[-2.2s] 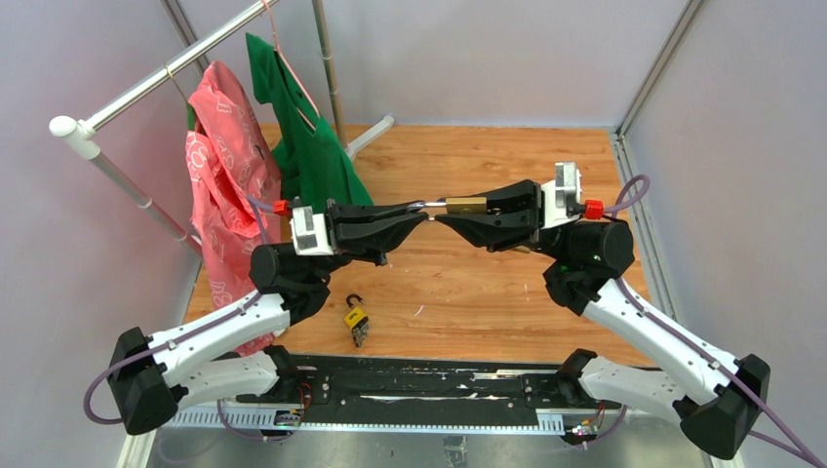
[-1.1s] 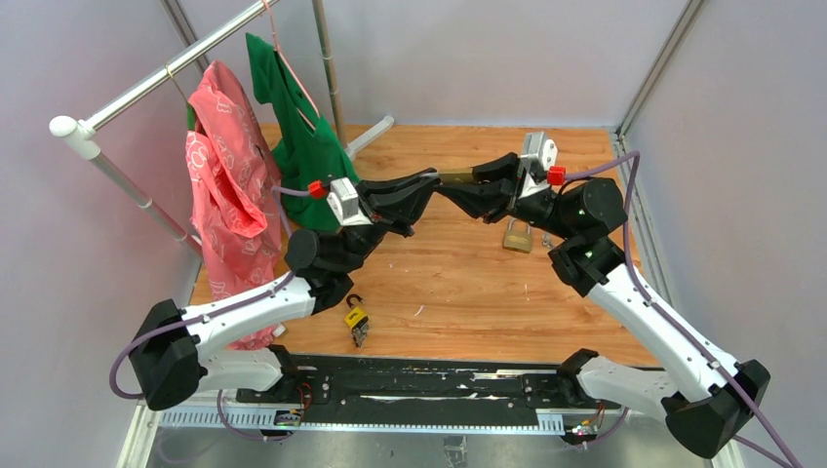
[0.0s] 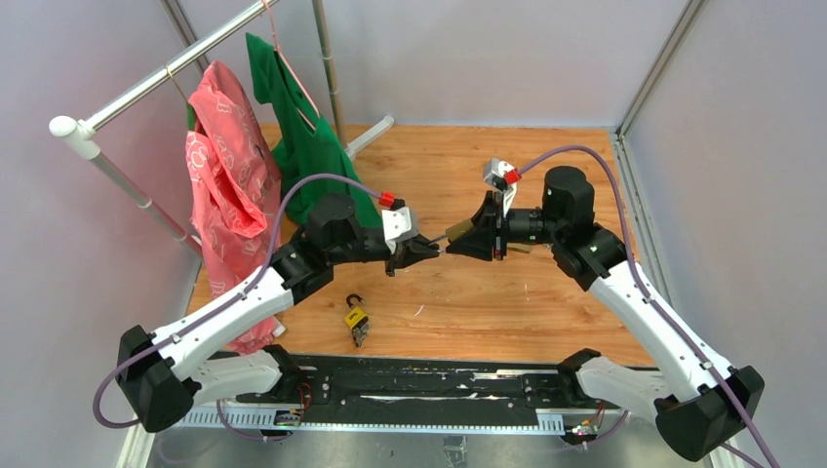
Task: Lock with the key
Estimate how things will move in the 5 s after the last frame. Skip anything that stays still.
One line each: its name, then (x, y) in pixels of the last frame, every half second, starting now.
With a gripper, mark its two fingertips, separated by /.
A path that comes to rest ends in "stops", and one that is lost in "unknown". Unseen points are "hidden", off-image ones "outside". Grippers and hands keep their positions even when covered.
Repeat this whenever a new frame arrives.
brass padlock with long shackle: (455, 234) (459, 226) (463, 220) (461, 221) (459, 222) (461, 224) (463, 225) (464, 224) (465, 222) (465, 219) (466, 205)
robot's left gripper: (438, 251)/(439, 254) (432, 256)/(435, 280) (430, 234)/(433, 261) (432, 227)/(434, 256) (438, 236)/(439, 256) (439, 237)/(440, 240) (442, 239)/(442, 241) (442, 233)/(442, 236) (443, 237)/(444, 239) (443, 235)/(444, 237) (445, 214)/(446, 216)
robot's right gripper: (448, 242)/(450, 237) (452, 217)/(454, 212) (453, 223)/(454, 217) (451, 226)/(451, 219) (449, 228)/(448, 222) (450, 232)/(450, 226) (450, 232)/(450, 226) (448, 228)/(447, 221) (448, 231)/(448, 223) (446, 229)/(446, 221) (445, 212)/(446, 204)

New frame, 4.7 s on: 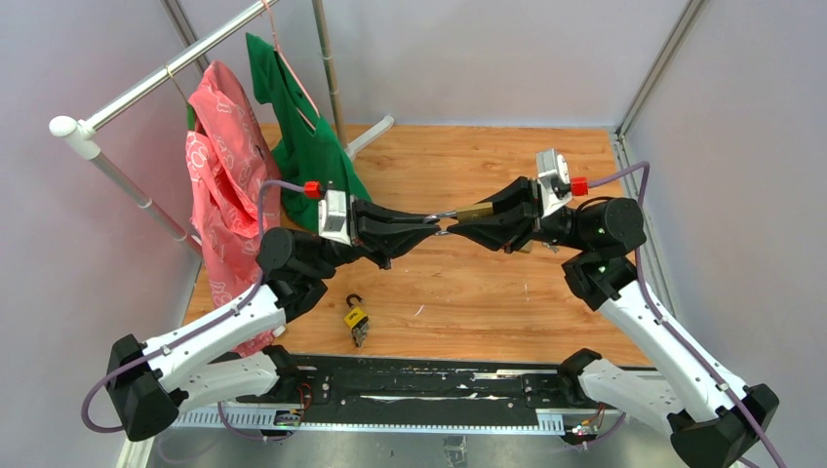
brass padlock with long shackle: (465, 216) (466, 195) (468, 175) (460, 158) (456, 162) (455, 179) (462, 196) (465, 214) (457, 238) (451, 256) (447, 254)
robot's left gripper: (442, 225)/(443, 227) (449, 198)/(449, 200) (450, 173)/(451, 175) (440, 155)/(442, 156) (436, 159)/(438, 162) (431, 192)/(431, 196) (435, 192)/(435, 196) (453, 224)/(455, 229) (442, 251)/(442, 258) (436, 270)/(434, 295) (434, 277)/(435, 281)
robot's right gripper: (444, 222)/(444, 214) (446, 199)/(448, 191) (447, 175)/(451, 169) (438, 156)/(441, 149) (433, 160)/(435, 151) (417, 178)/(417, 166) (421, 188)/(422, 176) (447, 216)/(450, 202) (451, 246)/(454, 232) (457, 262)/(459, 252) (448, 260)/(449, 253)

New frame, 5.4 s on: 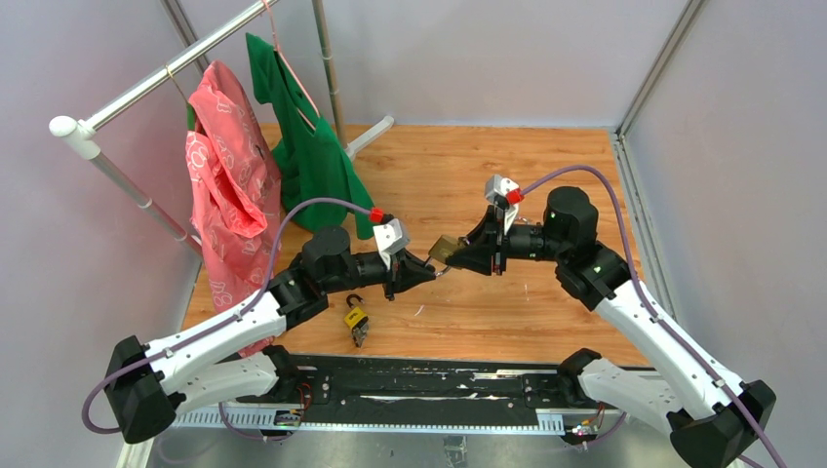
brass padlock with long shackle: (443, 253) (447, 273) (445, 280) (444, 286) (442, 272) (440, 252) (436, 245) (431, 245) (430, 242) (429, 238) (428, 226)
robot's left gripper: (435, 272)/(436, 274) (434, 293)/(435, 295) (432, 298)/(433, 299) (432, 299)/(433, 301) (432, 297)/(432, 299) (417, 253)/(423, 286) (409, 242)/(412, 274) (407, 243)/(409, 262) (409, 247)/(410, 249) (412, 249)/(413, 251) (417, 246)/(418, 248)
robot's right gripper: (446, 256)/(448, 250) (448, 277)/(451, 247) (445, 295)/(442, 258) (441, 292)/(441, 261) (439, 286)/(439, 278) (447, 250)/(448, 243) (426, 245)/(426, 237) (427, 252)/(426, 244) (422, 240)/(422, 232) (420, 237)/(420, 229) (417, 230)/(418, 221)

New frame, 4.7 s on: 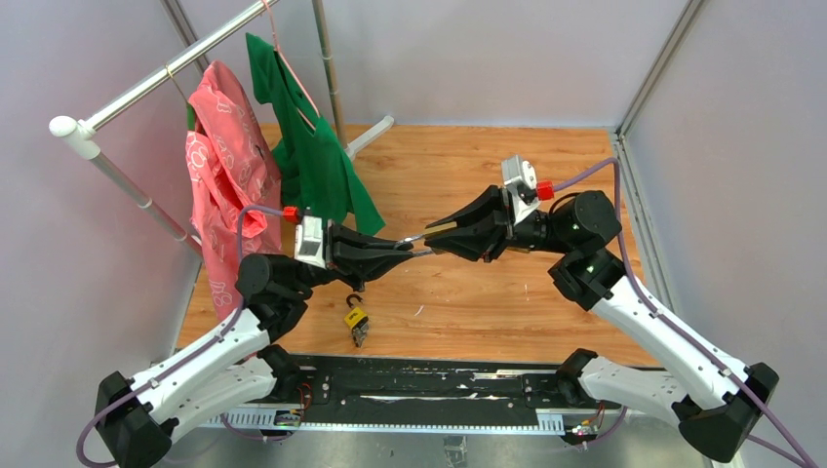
brass padlock with long shackle: (429, 237) (428, 221) (426, 205) (414, 179) (407, 159) (396, 147) (381, 137) (384, 149) (414, 196) (422, 229) (427, 261)
robot's left gripper: (414, 249)/(414, 251) (418, 240)/(418, 242) (410, 203)/(411, 205) (399, 169)/(400, 171) (390, 156)/(391, 158) (378, 142)/(379, 144) (362, 128)/(363, 130) (376, 147)/(377, 149) (413, 202)/(415, 205) (434, 246)/(435, 250) (430, 273)/(431, 276)
robot's right gripper: (421, 237)/(421, 229) (418, 224)/(418, 215) (414, 197)/(416, 189) (402, 163)/(405, 155) (392, 143)/(395, 135) (375, 134)/(378, 125) (354, 119)/(357, 109) (367, 141)/(370, 131) (396, 201)/(397, 192) (419, 244)/(419, 236) (420, 272)/(421, 263)

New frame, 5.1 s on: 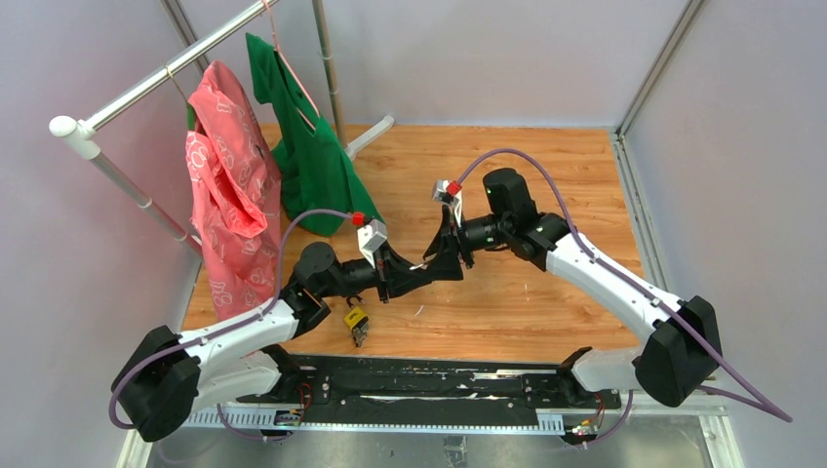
brass padlock with long shackle: (428, 265) (435, 272) (439, 277) (440, 277) (442, 277) (443, 277) (444, 278) (446, 272) (444, 267) stops
robot's left gripper: (431, 275)/(431, 278) (432, 284)/(433, 287) (433, 286)/(434, 289) (432, 279)/(434, 291) (423, 268)/(425, 290) (421, 271)/(423, 283) (423, 276)/(424, 280) (424, 274)/(424, 276) (424, 271)/(424, 272) (423, 270)/(423, 271) (418, 258)/(422, 278)
robot's right gripper: (420, 277)/(422, 260) (441, 282)/(438, 254) (442, 291)/(442, 272) (443, 286)/(442, 279) (451, 285)/(451, 278) (452, 286)/(452, 280) (452, 287)/(452, 281) (444, 286)/(443, 269) (437, 280)/(436, 262) (434, 271)/(434, 266) (438, 270)/(438, 266)

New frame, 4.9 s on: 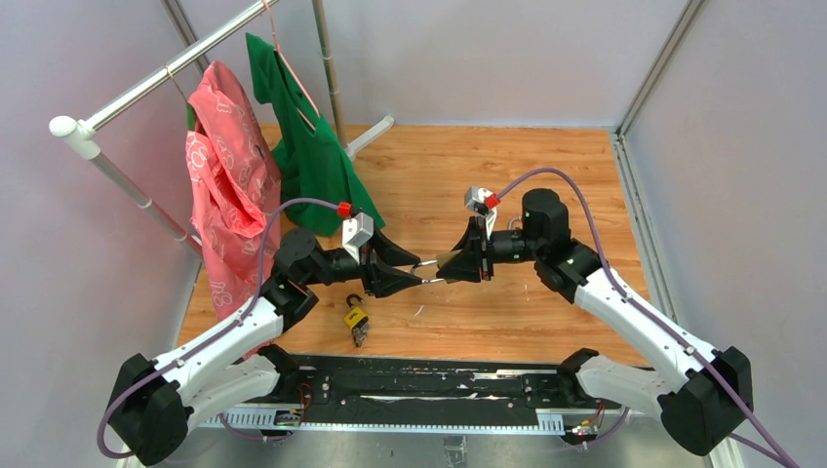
brass padlock with long shackle: (438, 266) (442, 260) (444, 255) (447, 249) (449, 244) (449, 234) (449, 216) (444, 183) (433, 158) (410, 148) (430, 169)
robot's left gripper: (419, 259)/(422, 277) (418, 257)/(421, 273) (422, 264)/(422, 265) (426, 255)/(427, 256) (429, 252)/(429, 253) (428, 243)/(428, 245) (429, 221)/(430, 222) (423, 181)/(424, 182) (412, 152)/(413, 153) (390, 144)/(391, 144) (401, 165)/(403, 166)
robot's right gripper: (437, 271)/(437, 266) (439, 266)/(439, 261) (439, 262)/(439, 257) (437, 249)/(438, 243) (440, 245)/(441, 239) (436, 235)/(437, 229) (434, 218)/(436, 212) (427, 182)/(430, 176) (416, 154)/(420, 148) (394, 145)/(397, 140) (403, 171)/(404, 164)

